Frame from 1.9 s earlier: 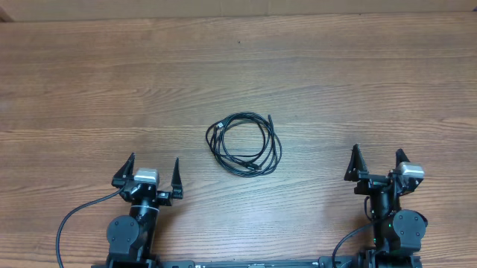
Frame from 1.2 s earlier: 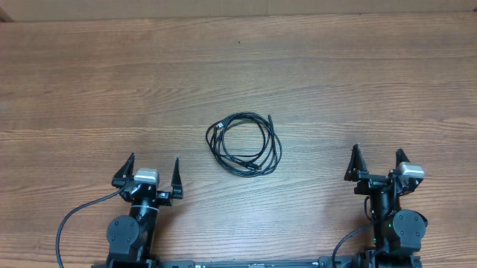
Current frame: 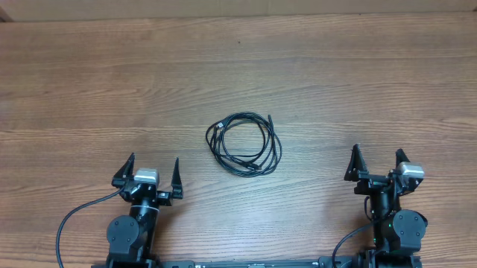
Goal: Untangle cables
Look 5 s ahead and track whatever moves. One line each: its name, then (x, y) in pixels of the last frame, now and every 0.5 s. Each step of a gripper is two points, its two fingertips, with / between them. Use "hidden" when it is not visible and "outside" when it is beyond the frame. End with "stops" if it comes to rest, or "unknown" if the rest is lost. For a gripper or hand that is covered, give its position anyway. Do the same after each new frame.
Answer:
robot's right gripper: (357, 147)/(397, 151) (357, 147)/(397, 151) (357, 147)/(397, 151) (357, 147)/(397, 150) (357, 147)/(397, 151) (357, 145)/(397, 147) (430, 179)/outside (415, 59)/(474, 69) (358, 67)/(397, 76) (357, 65)/(396, 74) (353, 68)/(391, 78)

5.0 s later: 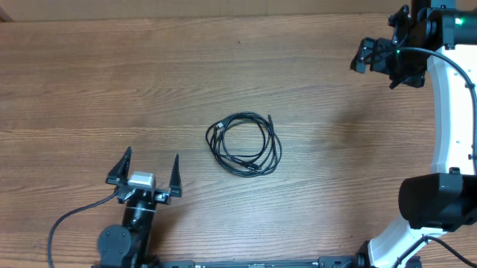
robot's left gripper: (132, 148)/(175, 155) outside/(93, 195) outside/(37, 121) (120, 17)/(173, 57) (178, 49)/(210, 65) (187, 51)/(216, 67) (185, 61)/(227, 91) (130, 102)/(183, 124) (136, 131)/(186, 146) (195, 121)/(232, 135) (203, 136)/(236, 148)
robot's right gripper: (353, 68)/(391, 78) (363, 64)/(405, 73) (378, 61)/(428, 66) (399, 78)/(459, 76) (384, 79)/(439, 80) (374, 73)/(425, 75) (374, 78)/(424, 81) (376, 78)/(427, 81) (376, 80)/(427, 83) (348, 92)/(389, 99) (335, 111)/(370, 123)

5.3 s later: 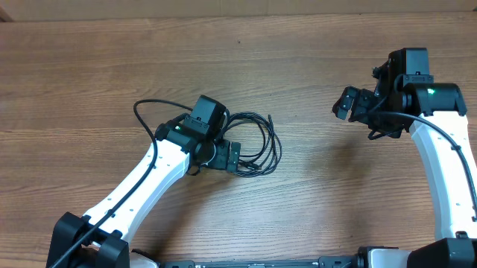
long black cable with white tag: (243, 144) (247, 141) (252, 139) stops
short black USB cable: (247, 147) (251, 144) (255, 142) stops
robot's left gripper: (200, 157)/(235, 160) (205, 163)/(235, 143) (227, 163)/(245, 139) (236, 160)/(255, 135) (229, 155)/(250, 127) (220, 141)/(244, 114) (225, 147)/(248, 119) (231, 147)/(253, 119) (233, 141)/(254, 113) (235, 137)/(247, 120) (230, 142)/(246, 123)

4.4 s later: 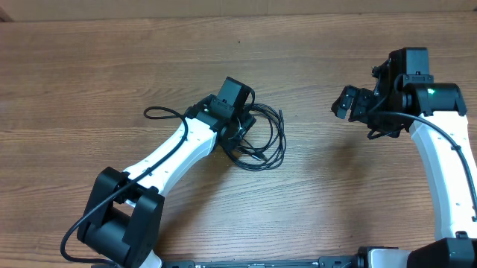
long black cable with white tag: (253, 137) (253, 137) (253, 137) (253, 138) (254, 137) (254, 136) (255, 135) (253, 129) (250, 123) (247, 122) (243, 126)
short black USB cable: (256, 140) (256, 140) (256, 140) (256, 140) (257, 139) (257, 138) (258, 137) (253, 124) (235, 100) (212, 91) (216, 128)
robot's left gripper: (237, 134)/(247, 120) (231, 143)/(246, 123) (229, 140)/(246, 119) (239, 141)/(258, 119) (238, 146)/(256, 127) (248, 137)/(248, 136) (257, 128)/(258, 128) (258, 88)/(258, 88) (251, 48)/(251, 48) (225, 16)/(225, 16) (131, 41)/(132, 40)

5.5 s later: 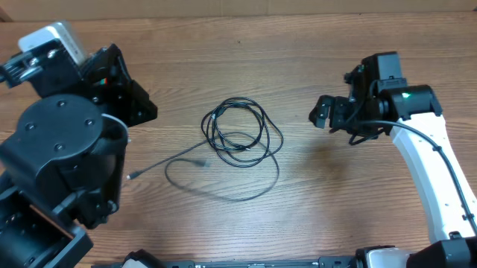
robot's left gripper: (112, 55)/(117, 52) (89, 83)/(145, 65) (130, 123)/(179, 111) (134, 129)/(181, 114) (136, 128)/(183, 113) (138, 130)/(184, 116) (146, 132)/(191, 119) stops
robot's right gripper: (311, 119)/(346, 126) (309, 122)/(344, 127) (309, 126)/(344, 132) (287, 137)/(316, 143) (260, 140)/(287, 149) (256, 138)/(282, 148) (257, 136)/(284, 147) (256, 130)/(283, 140) (259, 135)/(287, 141) (261, 128)/(288, 136) (253, 124)/(276, 135)

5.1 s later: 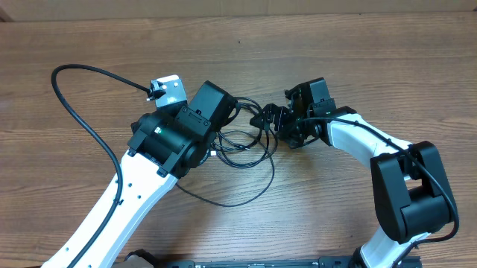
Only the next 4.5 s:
long black cable with white tag: (238, 131) (235, 133) (228, 132) (221, 134) (218, 140) stops
short black USB cable: (219, 170) (217, 170) (212, 169) (204, 171) (199, 174) (198, 175) (196, 174) (195, 169) (204, 167) (221, 167)
robot's left gripper: (146, 132)/(190, 118) (146, 132)/(190, 119) (144, 131)/(188, 119) (143, 131)/(188, 119) (141, 130)/(186, 118) (144, 126)/(189, 113) (147, 118)/(192, 107) (136, 117)/(181, 107) (131, 121)/(175, 110) (132, 120)/(177, 109)
robot's right gripper: (252, 124)/(275, 136) (246, 135)/(270, 146) (234, 135)/(255, 146) (233, 142)/(247, 149) (228, 171)/(244, 176) (236, 175)/(245, 178) (237, 172)/(237, 172) (237, 164)/(237, 164) (250, 141)/(250, 141) (274, 101)/(274, 101)

